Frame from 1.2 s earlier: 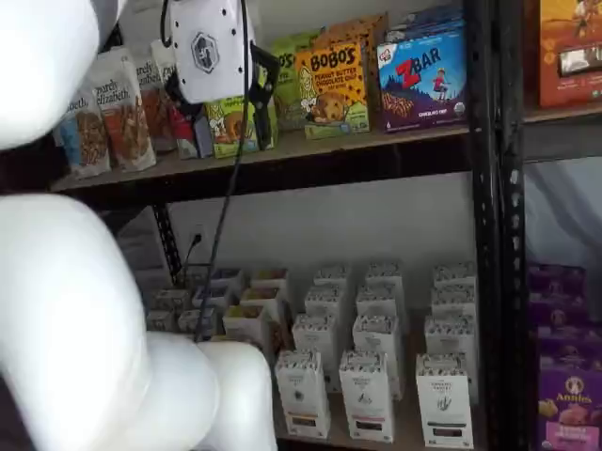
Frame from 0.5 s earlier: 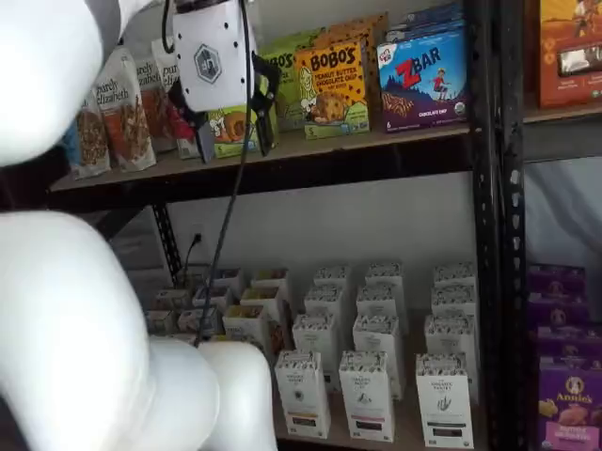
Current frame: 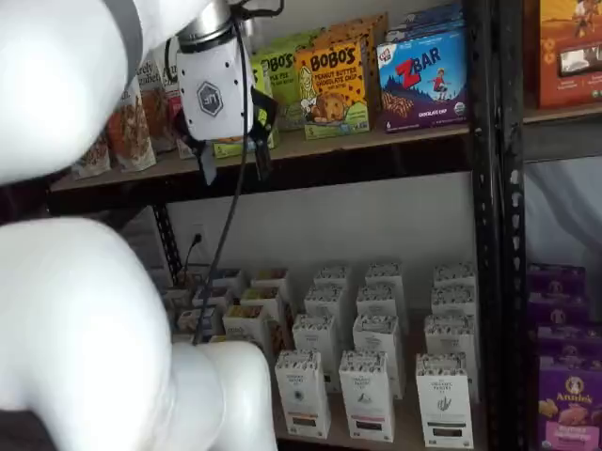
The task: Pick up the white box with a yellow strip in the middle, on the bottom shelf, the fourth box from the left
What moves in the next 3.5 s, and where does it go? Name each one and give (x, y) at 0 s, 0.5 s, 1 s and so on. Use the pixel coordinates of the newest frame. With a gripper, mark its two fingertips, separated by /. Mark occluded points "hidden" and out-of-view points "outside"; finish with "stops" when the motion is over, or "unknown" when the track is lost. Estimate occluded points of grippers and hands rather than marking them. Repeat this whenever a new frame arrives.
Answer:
black two-finger gripper with white body: (210, 184)/(263, 180) (210, 225)/(261, 223) (207, 265)/(256, 263) (215, 294)/(260, 292) (231, 313)/(273, 311) (243, 332)/(282, 329) (248, 352)/(286, 349) (251, 367)/(287, 365)

